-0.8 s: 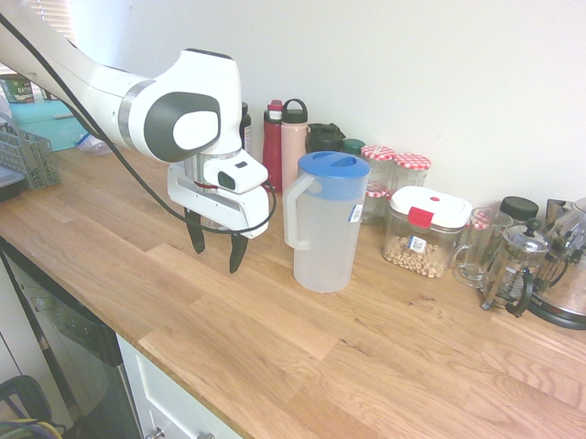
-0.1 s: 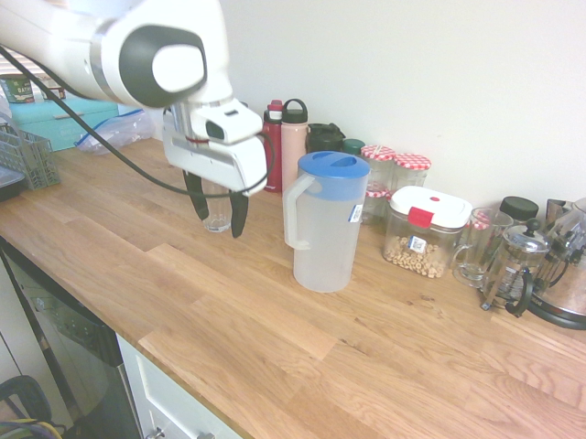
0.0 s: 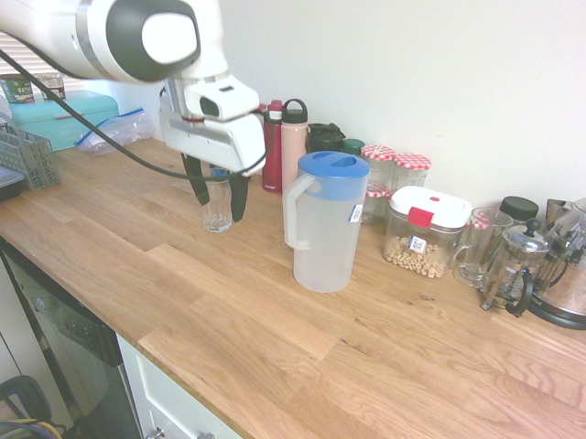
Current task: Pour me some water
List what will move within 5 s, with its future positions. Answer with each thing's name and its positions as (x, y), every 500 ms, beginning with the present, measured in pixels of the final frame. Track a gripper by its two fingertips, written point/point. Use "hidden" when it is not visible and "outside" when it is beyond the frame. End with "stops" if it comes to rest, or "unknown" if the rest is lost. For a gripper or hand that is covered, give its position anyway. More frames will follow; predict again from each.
translucent pitcher with blue lid: (327, 221) (327, 221) (327, 221) (327, 221) (327, 221) (326, 221) (326, 219) (328, 209) (296, 181) (262, 160) (227, 168)
gripper: (241, 211)/(211, 197) (281, 165)/(248, 154) (313, 186)/(280, 171) (317, 214)/(286, 196) (316, 211)/(289, 196) (310, 211)/(295, 202) (305, 206)/(302, 204) (307, 197)/(304, 195) (290, 164)/(287, 164) (260, 129)/(255, 129) (222, 137)/(217, 137)

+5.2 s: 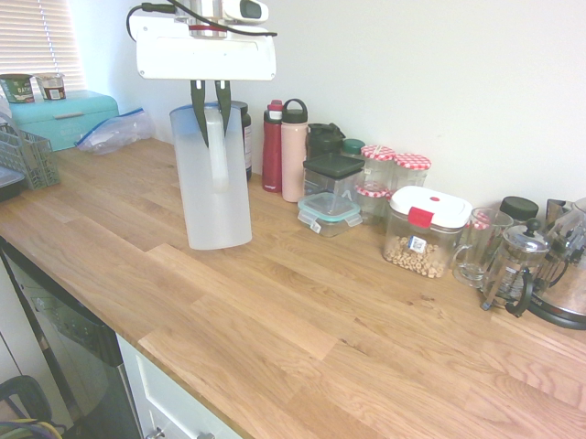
translucent pitcher with blue lid: (213, 176) (220, 187) (228, 198) (231, 197) (238, 195) (240, 193) (239, 183) (250, 177) (286, 196) (308, 208) (313, 219)
gripper: (219, 144)/(214, 144) (216, 157)/(212, 157) (230, 161)/(226, 162) (231, 158)/(228, 159) (235, 156)/(231, 157) (238, 154)/(234, 156) (242, 148)/(238, 149) (258, 146)/(254, 146) (290, 182)/(286, 182) (313, 200)/(308, 200) (319, 217)/(315, 217)

